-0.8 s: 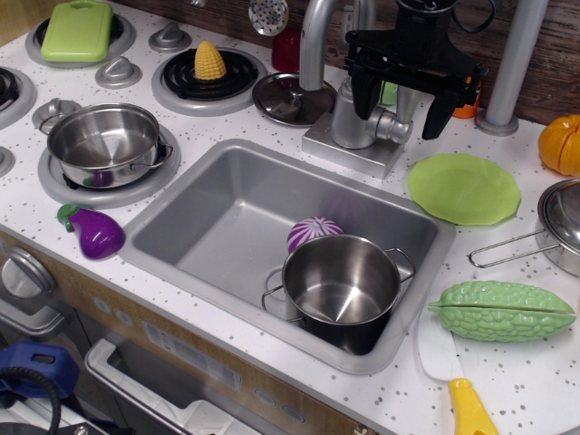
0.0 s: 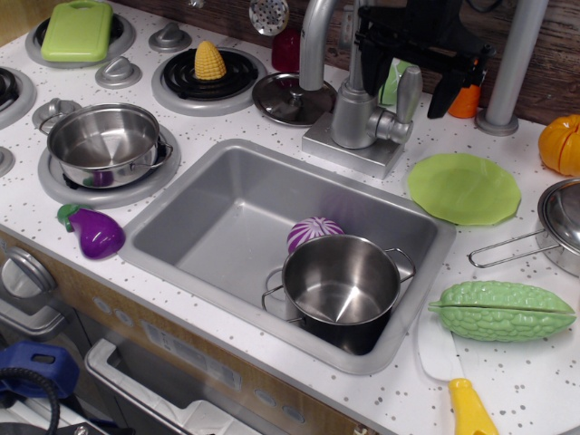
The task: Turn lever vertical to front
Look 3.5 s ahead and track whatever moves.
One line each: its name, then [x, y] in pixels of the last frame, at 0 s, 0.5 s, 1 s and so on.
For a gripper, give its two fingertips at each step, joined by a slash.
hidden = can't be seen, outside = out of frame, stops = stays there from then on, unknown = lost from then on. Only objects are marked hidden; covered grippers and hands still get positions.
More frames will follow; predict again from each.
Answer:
grey faucet lever: [404, 107] [404, 107] [404, 107] [404, 107] [402, 112] [397, 124] [392, 136] [388, 146]
black robot gripper: [372, 95]/[434, 117] [379, 78]/[439, 100] [379, 74]/[439, 95] [386, 87]/[427, 101] [387, 105]/[419, 114] [378, 131]/[415, 139] [368, 156]/[411, 164] [361, 177]/[408, 184]

